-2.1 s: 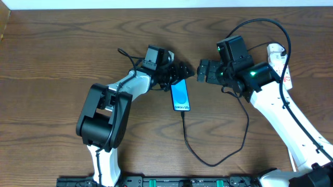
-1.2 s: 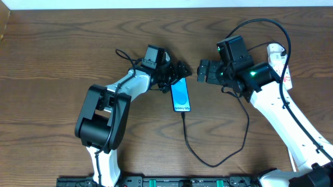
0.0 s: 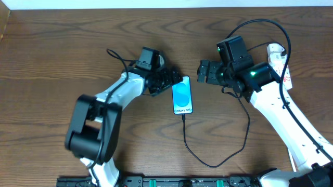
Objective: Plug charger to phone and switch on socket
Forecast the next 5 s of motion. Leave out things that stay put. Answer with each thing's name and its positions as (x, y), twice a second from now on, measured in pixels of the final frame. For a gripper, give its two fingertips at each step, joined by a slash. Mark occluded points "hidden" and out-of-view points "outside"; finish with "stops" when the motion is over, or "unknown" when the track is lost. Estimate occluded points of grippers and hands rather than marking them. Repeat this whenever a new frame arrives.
robot's left gripper: (165, 88)/(182, 79) (140, 85)/(162, 84) (121, 82)/(146, 83) stops
robot's right gripper: (198, 71)/(224, 75) (198, 71)/(224, 75) (198, 71)/(224, 75) (198, 70)/(224, 74) (218, 62)/(241, 67) (278, 56)/(298, 68) (290, 56)/(310, 67) (282, 60)/(301, 69) (277, 60)/(294, 65) (275, 57)/(291, 61) (276, 55)/(292, 60)

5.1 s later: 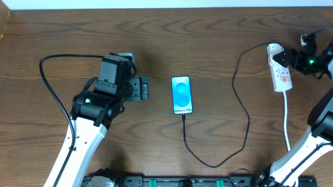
robot's right gripper: (276, 55)/(292, 60) (276, 55)/(291, 61) (270, 54)/(286, 60) (269, 56)/(287, 61) (269, 57)/(287, 62) (269, 55)/(286, 61) (268, 55)/(286, 61) (268, 56)/(285, 62) (268, 57)/(285, 63) (272, 57)/(289, 65) (292, 41)/(315, 50)

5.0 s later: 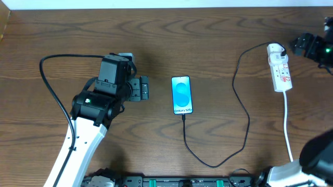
robot's left gripper: (120, 82)/(146, 83) (120, 82)/(146, 83) (120, 82)/(146, 83) (120, 82)/(146, 83) (112, 93)/(138, 93) (98, 89)/(124, 86) (89, 91)/(116, 89) (88, 101)/(115, 99) (91, 106)/(117, 105) stops

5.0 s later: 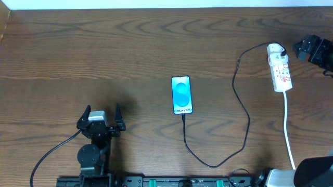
robot's right gripper: (294, 44)/(320, 54) (294, 44)/(320, 54) (294, 44)/(320, 54) (294, 44)/(320, 54) (292, 44)/(318, 54) (266, 55)/(293, 57) (250, 91)/(277, 88) (248, 100)/(274, 98) (252, 104)/(279, 103) (250, 103)/(277, 104) (249, 104)/(278, 103)

